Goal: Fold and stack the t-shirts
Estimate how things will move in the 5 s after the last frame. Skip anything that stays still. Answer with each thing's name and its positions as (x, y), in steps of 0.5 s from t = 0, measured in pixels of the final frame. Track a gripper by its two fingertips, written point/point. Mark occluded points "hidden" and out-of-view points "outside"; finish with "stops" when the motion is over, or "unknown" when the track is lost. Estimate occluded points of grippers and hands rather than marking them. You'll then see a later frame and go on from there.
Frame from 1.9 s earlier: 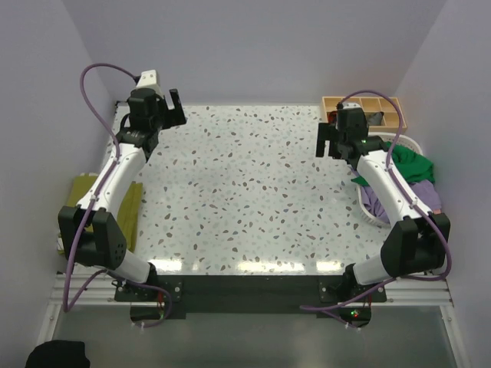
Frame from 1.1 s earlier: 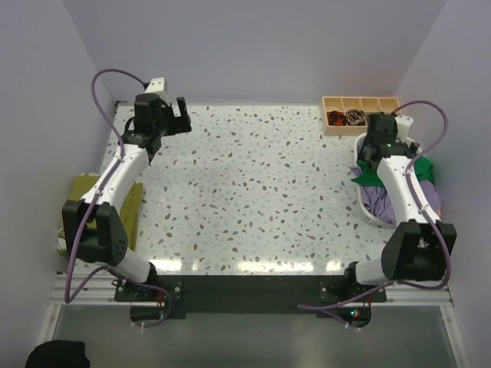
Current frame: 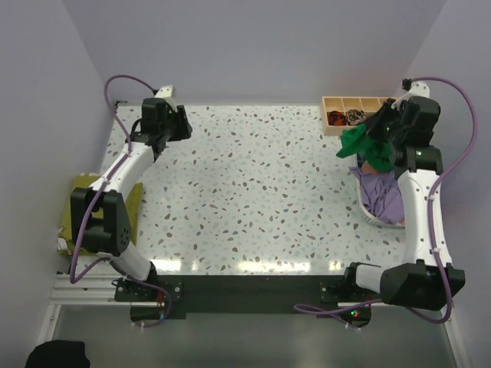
green t-shirt: (370, 146) (257, 161) (197, 212) (212, 197) (228, 180) (258, 154) (261, 184) (262, 194) (262, 194) (256, 172) (251, 163)
robot's left gripper: (179, 130)/(191, 129) (180, 129)/(187, 128) (168, 130)/(184, 126) (188, 177)/(208, 177) (207, 191)/(207, 191) (283, 105)/(283, 105) (219, 170)/(237, 175) (201, 177)/(225, 180) (209, 179)/(210, 179) (223, 138)/(223, 138) (231, 117)/(231, 117)
robot's right gripper: (366, 121)/(366, 121) (254, 122)/(254, 121) (259, 164)/(276, 160) (261, 176)/(279, 173) (266, 178)/(284, 174) (310, 162)/(333, 164) (316, 159)/(340, 163) (307, 171)/(329, 174) (298, 179)/(318, 181) (301, 185)/(304, 185) (302, 193)/(302, 193)

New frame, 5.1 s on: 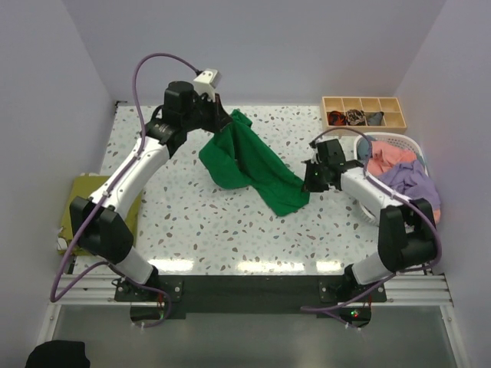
green t-shirt: (250, 163) (249, 167) (248, 170) (247, 175) (248, 180) (249, 189) (252, 201) (254, 214) (255, 218) stops
robot's left gripper: (231, 119)/(231, 119) (233, 125)/(233, 125) (231, 132)/(231, 132) (229, 139)/(229, 139) (225, 144)/(225, 144) (218, 151)/(218, 151) (195, 117)/(195, 117) (205, 201)/(205, 201) (194, 200)/(216, 199) (192, 190)/(215, 189) (193, 190)/(216, 189)
robot's right gripper: (302, 190)/(302, 190) (296, 179)/(312, 180) (286, 178)/(301, 179) (275, 173)/(287, 175) (287, 182)/(294, 183) (295, 176)/(295, 176) (320, 126)/(320, 126) (282, 221)/(287, 220) (281, 202)/(297, 201) (272, 198)/(286, 198) (266, 197)/(273, 197)

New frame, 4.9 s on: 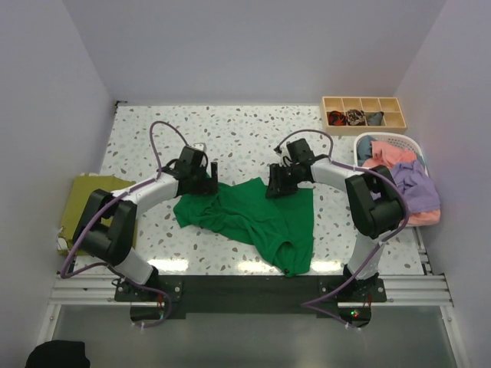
green t-shirt: (254, 218) (254, 218) (260, 209) (263, 208) (263, 208) (263, 208) (264, 181) (265, 152) (246, 173) (245, 210) (248, 214)
robot's left gripper: (193, 190)/(216, 189) (194, 190)/(216, 189) (189, 177)/(213, 176) (189, 172)/(213, 171) (185, 170)/(207, 168) (201, 170)/(201, 170) (197, 132)/(197, 132) (143, 89)/(143, 89) (75, 101)/(75, 101) (154, 122)/(154, 122) (175, 141)/(175, 141)
robot's right gripper: (266, 196)/(274, 196) (268, 198)/(268, 198) (305, 155)/(305, 155) (324, 162)/(324, 162) (324, 163)/(324, 163) (324, 164)/(324, 164) (335, 146)/(335, 146) (374, 118)/(374, 118) (407, 113)/(407, 113) (332, 108)/(332, 108) (302, 134)/(302, 134)

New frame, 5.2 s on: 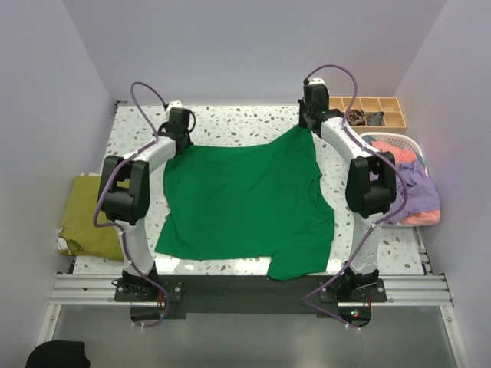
robot's left gripper: (180, 142)/(180, 142) (162, 140)/(162, 140) (160, 147)/(174, 142) (163, 148)/(181, 142) (164, 148)/(182, 143) (166, 150)/(184, 145) (166, 152)/(184, 146) (161, 150)/(180, 144) (177, 154)/(195, 148) (176, 154)/(194, 147) (172, 148)/(191, 142)
robot's right gripper: (305, 121)/(305, 121) (290, 133)/(290, 133) (269, 186)/(274, 184) (292, 156)/(306, 155) (283, 160)/(294, 161) (284, 163)/(284, 163) (291, 98)/(302, 98) (287, 139)/(310, 138) (269, 147)/(290, 145) (278, 149)/(299, 150) (279, 146)/(300, 146)

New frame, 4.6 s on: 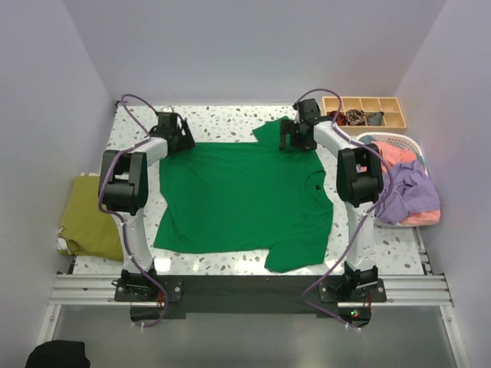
robot's left gripper: (173, 150)/(191, 144) (170, 141)/(191, 134) (153, 138)/(172, 130) (157, 141)/(175, 133) (161, 141)/(177, 134) (168, 144)/(177, 140) (172, 144)/(172, 144) (170, 134)/(170, 134) (168, 145)/(168, 145) (167, 159)/(167, 159) (166, 169)/(166, 169)
robot's right gripper: (281, 148)/(302, 149) (281, 137)/(302, 138) (288, 112)/(309, 115) (283, 118)/(301, 121) (280, 122)/(293, 124) (282, 127)/(284, 127) (284, 126)/(284, 126) (291, 108)/(291, 108) (297, 126)/(297, 126) (301, 146)/(301, 146) (307, 163)/(307, 163)

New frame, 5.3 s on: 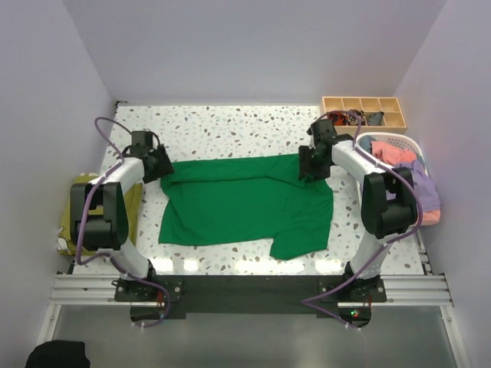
robot's left gripper: (157, 178)/(171, 172) (158, 164)/(176, 157) (173, 168)/(190, 162) (173, 168)/(191, 163) (175, 170)/(193, 164) stops
robot's right gripper: (300, 178)/(314, 179) (297, 162)/(313, 163) (301, 168)/(304, 168) (302, 173)/(302, 173) (287, 202)/(300, 201) (279, 164)/(292, 164) (277, 168)/(282, 168) (276, 169)/(283, 169) (279, 171)/(279, 171) (272, 182)/(272, 182) (263, 195)/(277, 192)

